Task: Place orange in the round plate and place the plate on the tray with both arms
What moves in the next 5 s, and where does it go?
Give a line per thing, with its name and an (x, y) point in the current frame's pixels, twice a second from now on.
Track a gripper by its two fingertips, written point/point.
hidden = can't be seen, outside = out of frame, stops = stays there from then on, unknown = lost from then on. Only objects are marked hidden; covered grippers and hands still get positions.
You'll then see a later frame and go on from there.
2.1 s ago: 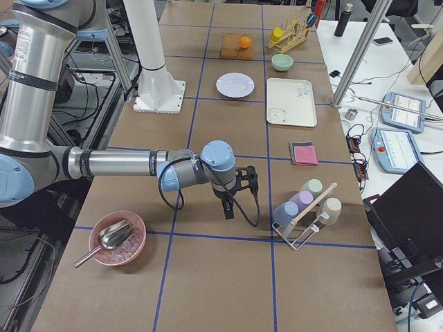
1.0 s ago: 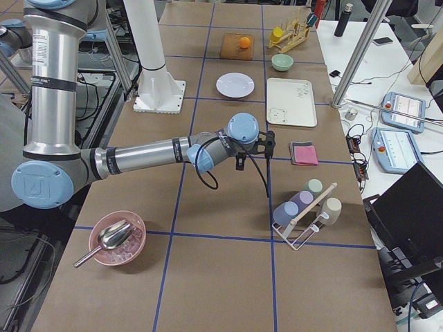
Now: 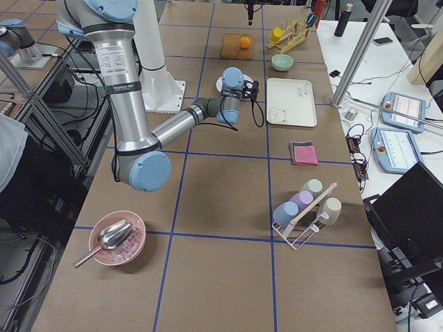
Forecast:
orange: (244, 42) (244, 42) (244, 42) (244, 42) (244, 42) (241, 53) (238, 66) (234, 76) (233, 78) (233, 79) (237, 78)
robot's left gripper: (250, 20)/(250, 26) (247, 32)/(247, 38) (246, 36)/(247, 43) (245, 40)/(246, 47) (245, 42)/(246, 48) (250, 50)/(252, 56) (241, 68)/(244, 74) (235, 76)/(238, 82) (235, 75)/(238, 82) (238, 66)/(241, 72) (241, 54)/(244, 60)
robot's right gripper: (237, 88)/(235, 106) (231, 83)/(229, 100) (228, 81)/(226, 98) (227, 81)/(225, 98) (228, 81)/(226, 98) (236, 80)/(234, 97) (239, 84)/(237, 100) (238, 85)/(235, 101) (236, 85)/(233, 100) (234, 84)/(231, 99) (233, 82)/(230, 96)

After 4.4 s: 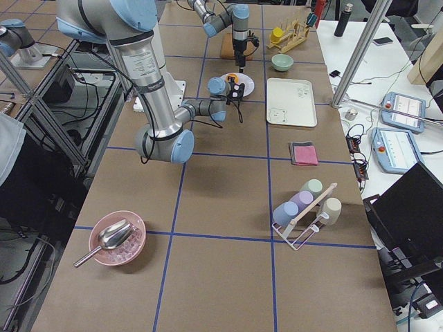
orange: (233, 79) (236, 78) (240, 77) (248, 73) (264, 62) (276, 73) (289, 87) (291, 93) stops
white round plate: (235, 85) (236, 82) (237, 79) (243, 74) (259, 65) (271, 75) (283, 88) (286, 94) stops
robot's left gripper: (237, 68)/(240, 74) (241, 55)/(244, 61) (242, 52)/(245, 58) (244, 45)/(246, 51) (250, 31)/(250, 37) (259, 21)/(257, 28) (261, 19)/(258, 26) (261, 19)/(258, 26) (261, 18)/(259, 26) (263, 17)/(260, 24) (262, 5)/(259, 13)
robot's right gripper: (234, 84)/(231, 99) (233, 83)/(230, 97) (235, 81)/(233, 87) (236, 77)/(235, 78) (250, 69)/(250, 69) (270, 78)/(270, 78) (275, 88)/(275, 89) (276, 90)/(274, 94) (278, 84)/(270, 98) (267, 88)/(264, 104) (273, 104)/(274, 122)

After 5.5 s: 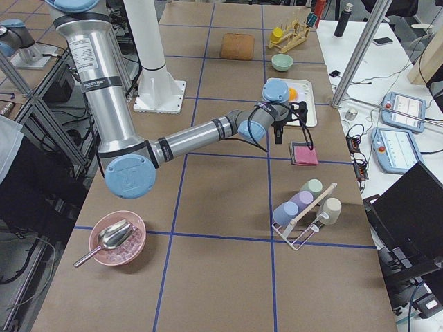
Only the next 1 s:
robot's right gripper: (279, 121)/(279, 140) (268, 159)/(271, 179) (250, 184)/(256, 205)

